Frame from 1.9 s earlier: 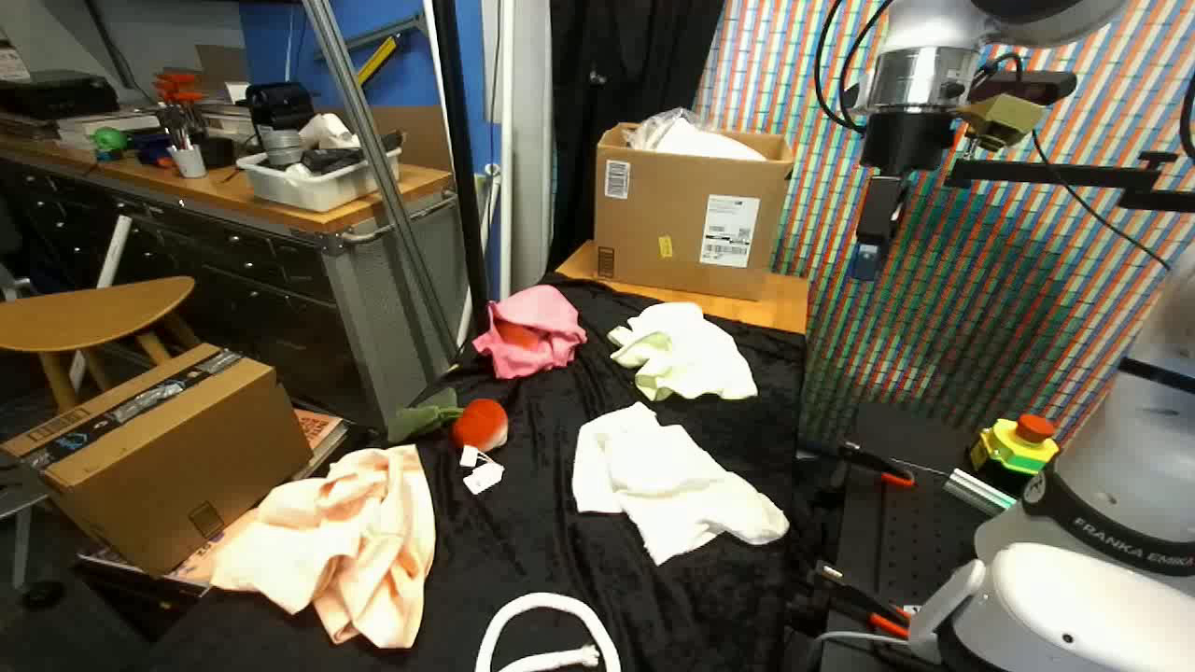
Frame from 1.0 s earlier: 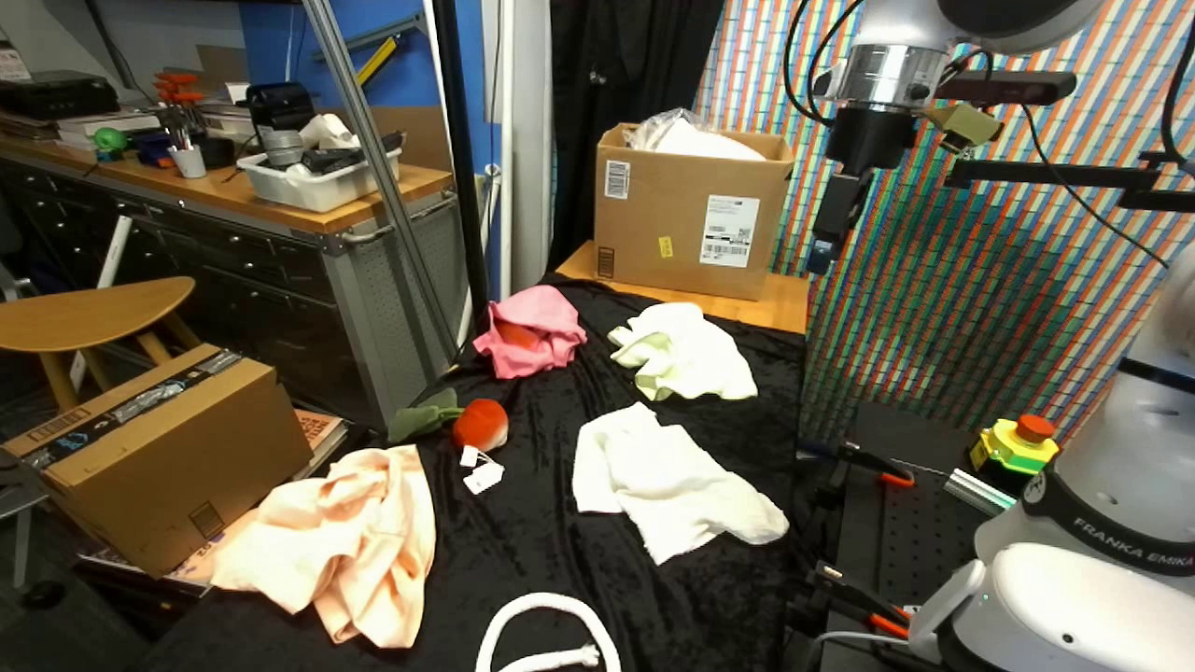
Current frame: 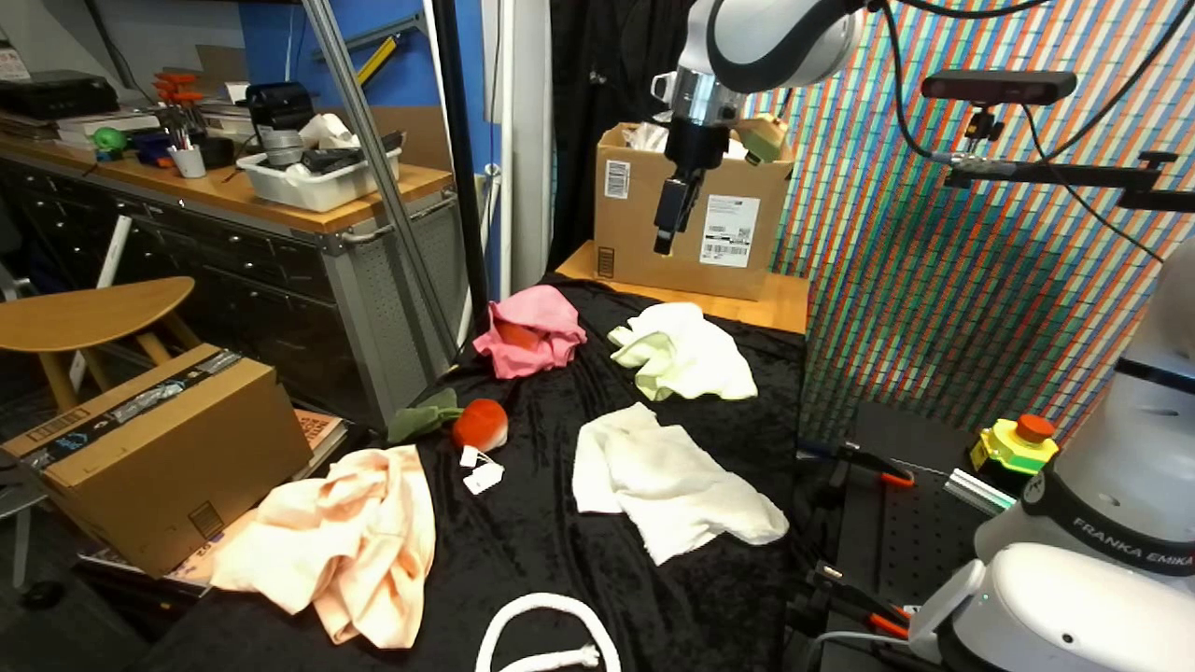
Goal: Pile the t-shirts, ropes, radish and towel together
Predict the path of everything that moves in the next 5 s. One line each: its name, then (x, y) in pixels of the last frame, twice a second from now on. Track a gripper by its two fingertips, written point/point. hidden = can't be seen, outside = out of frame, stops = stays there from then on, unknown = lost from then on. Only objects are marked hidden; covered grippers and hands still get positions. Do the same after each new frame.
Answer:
pink cloth: (530, 330) (530, 330) (530, 330) (530, 330) (530, 330) (530, 330) (530, 331) (530, 332) (534, 327) (542, 328) (564, 329)
gripper: (678, 229)/(663, 251) (617, 222)/(602, 244) (573, 245)/(557, 268) (564, 276)/(548, 300) (555, 302)/(540, 328) (549, 314)/(536, 342) (545, 303)/(532, 332) (546, 303)/(530, 331) (543, 310)/(535, 324) (547, 317)/(546, 320) (559, 302)/(558, 305)

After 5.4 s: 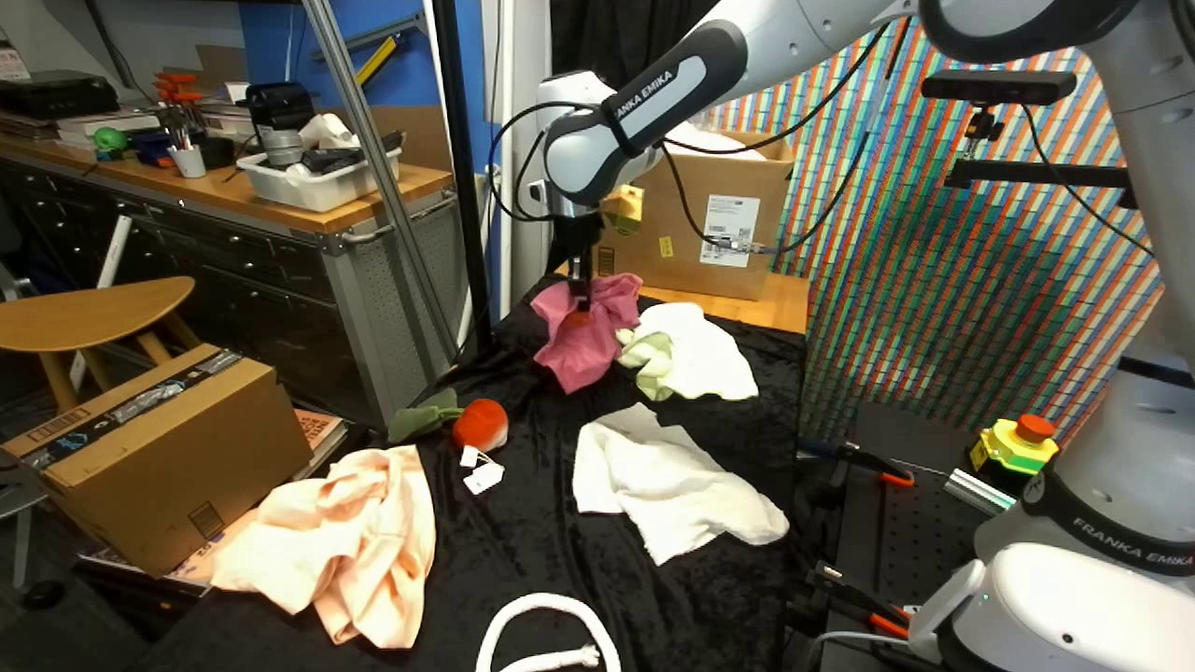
pink cloth: (584, 329) (629, 383) (658, 441) (649, 501) (646, 515) stops
gripper: (587, 306)/(586, 309) (629, 354)/(630, 356) (652, 416)/(653, 418) (649, 432)/(652, 443) (641, 406)/(647, 433) (623, 399)/(632, 441) (579, 386)/(585, 440) (514, 342)/(509, 393) (435, 365)/(413, 420) (393, 430)/(357, 491) (394, 448)/(355, 507)

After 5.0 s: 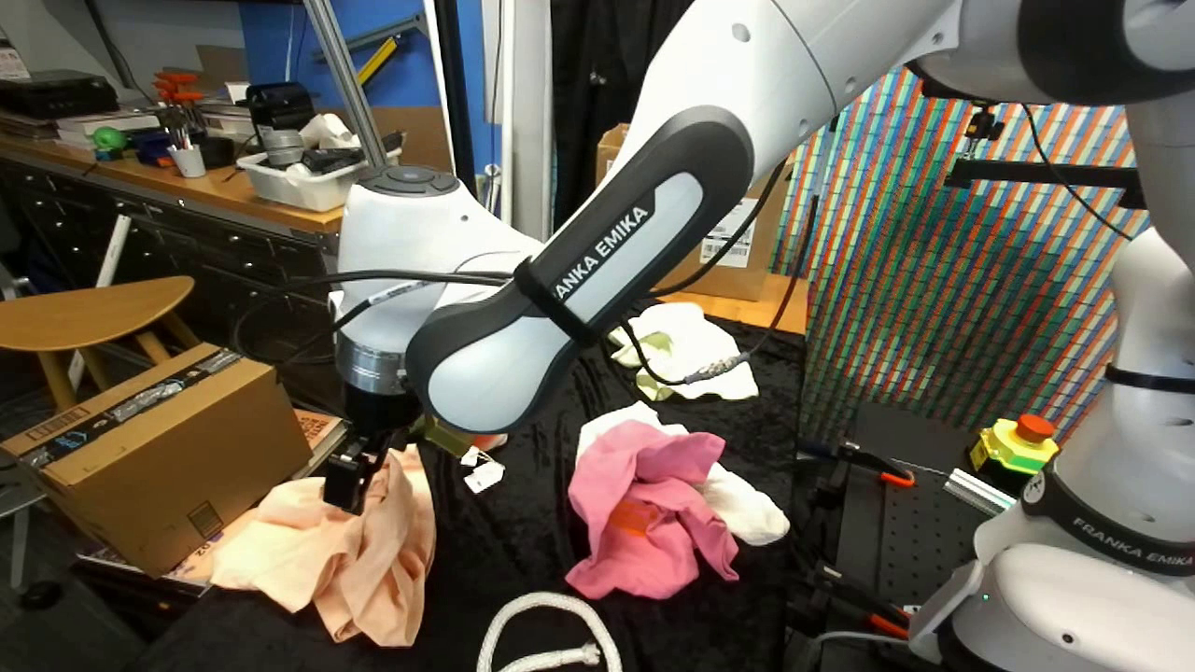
peach t-shirt: (340, 543) (340, 543) (338, 548) (336, 550) (339, 548) (359, 555) (377, 526) (421, 448) (512, 355) (598, 276) (645, 279)
gripper: (394, 448)/(355, 507) (394, 458)/(353, 516) (394, 478)/(352, 536) (391, 500)/(348, 556) (384, 511)/(367, 534) (411, 524)/(408, 530) (401, 444)/(398, 450) (452, 306)/(449, 309) (544, 192)/(541, 193) (630, 123)/(629, 122) (675, 126)/(675, 124)

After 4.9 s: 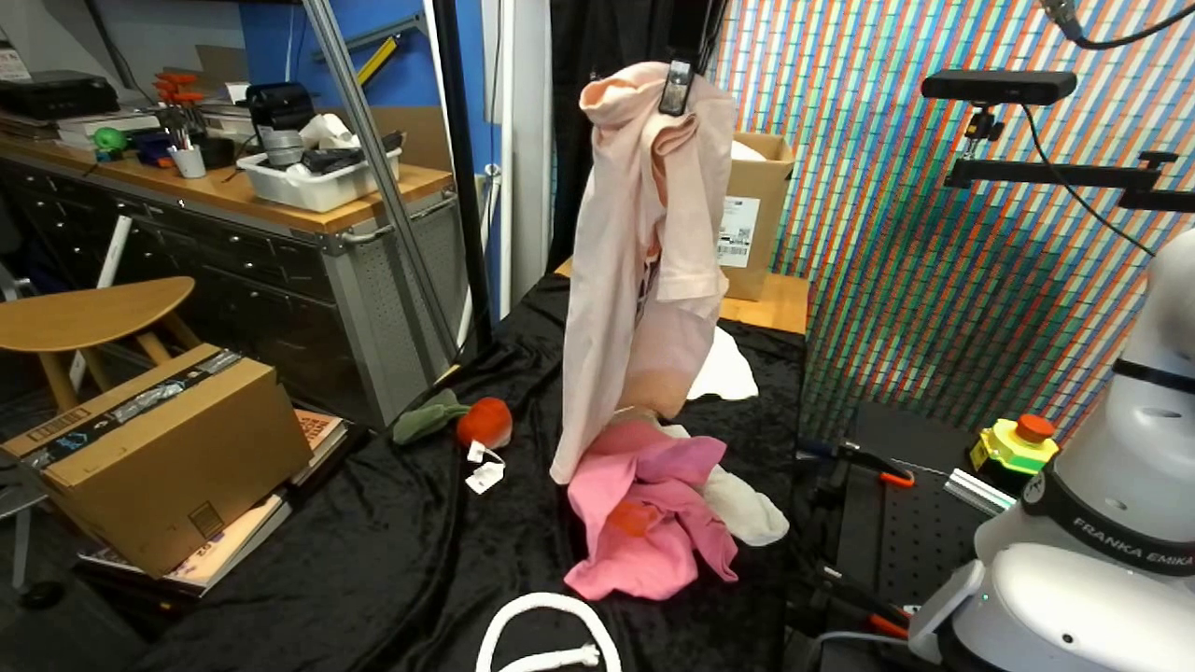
peach t-shirt: (646, 256) (641, 342) (644, 454) (630, 499) (590, 528) (583, 556) stops
gripper: (673, 117)/(672, 115) (668, 222)/(667, 222) (665, 397)/(665, 399) (618, 508)/(618, 512) (540, 553)/(538, 558) (518, 528)/(506, 557) (508, 454)/(490, 496) (487, 411)/(466, 454) (482, 398)/(456, 439) (488, 395)/(462, 434) (492, 401)/(468, 437)

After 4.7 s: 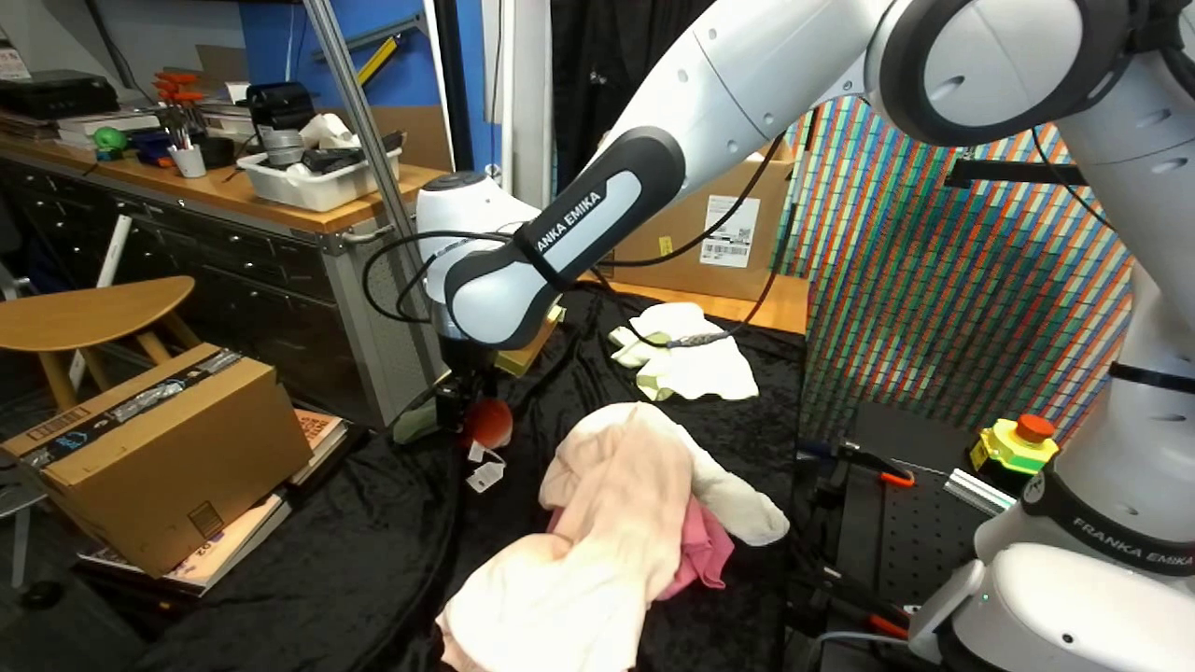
pink cloth: (639, 528) (639, 528) (639, 528) (639, 528) (639, 528) (650, 542) (654, 548) stops
red plush radish with green leaves: (461, 424) (463, 425) (463, 424) (475, 422) (506, 418) (545, 463) (556, 482) stops
white towel: (667, 483) (667, 483) (667, 483) (667, 483) (667, 483) (681, 490) (687, 494) stops
gripper: (490, 397)/(464, 436) (491, 406)/(472, 435) (486, 416)/(481, 425) (496, 412)/(492, 419) (529, 406)/(526, 413) (584, 453)/(582, 460) (589, 488)/(586, 496) (574, 460)/(563, 490) (584, 388)/(565, 420) (616, 325)/(589, 347) (655, 290)/(623, 305)

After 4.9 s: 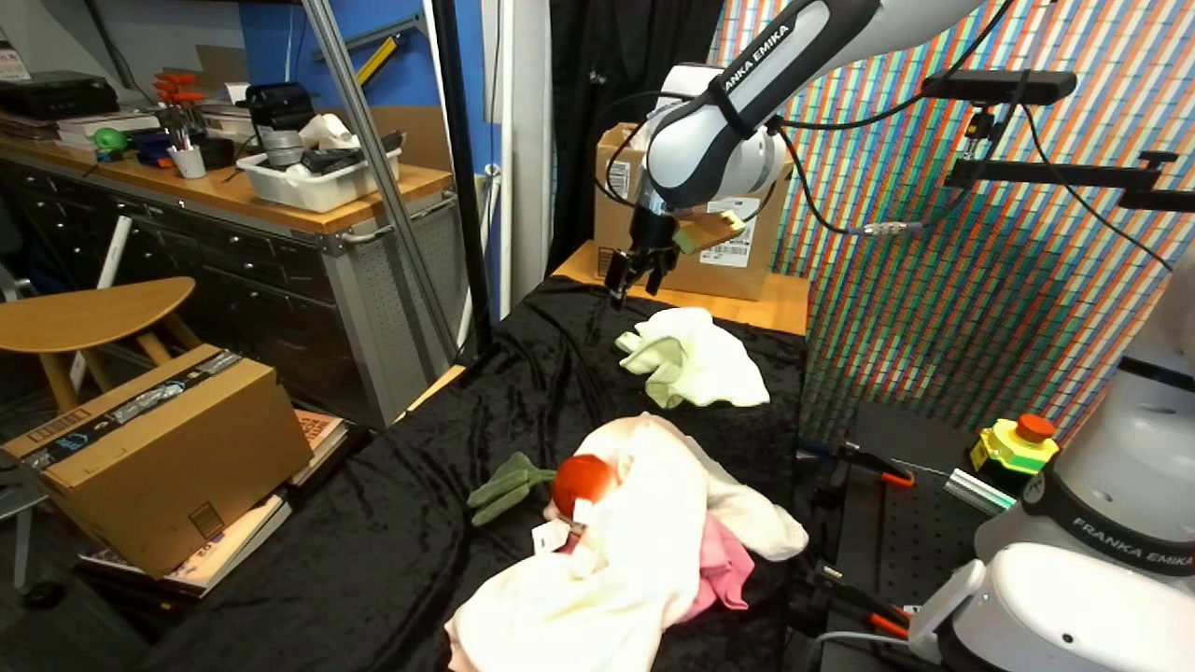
pale green towel: (695, 360) (695, 360) (695, 360) (695, 362) (695, 364) (695, 364) (695, 364) (695, 365) (688, 362) (654, 331) (622, 314)
gripper: (650, 292)/(618, 307) (680, 286)/(647, 297) (695, 307)/(665, 314) (686, 325)/(661, 332) (676, 344)/(655, 354) (681, 347)/(663, 362) (674, 354)/(664, 362) (670, 360)/(668, 361) (660, 347)/(658, 348) (645, 300)/(644, 300) (624, 292)/(624, 292)

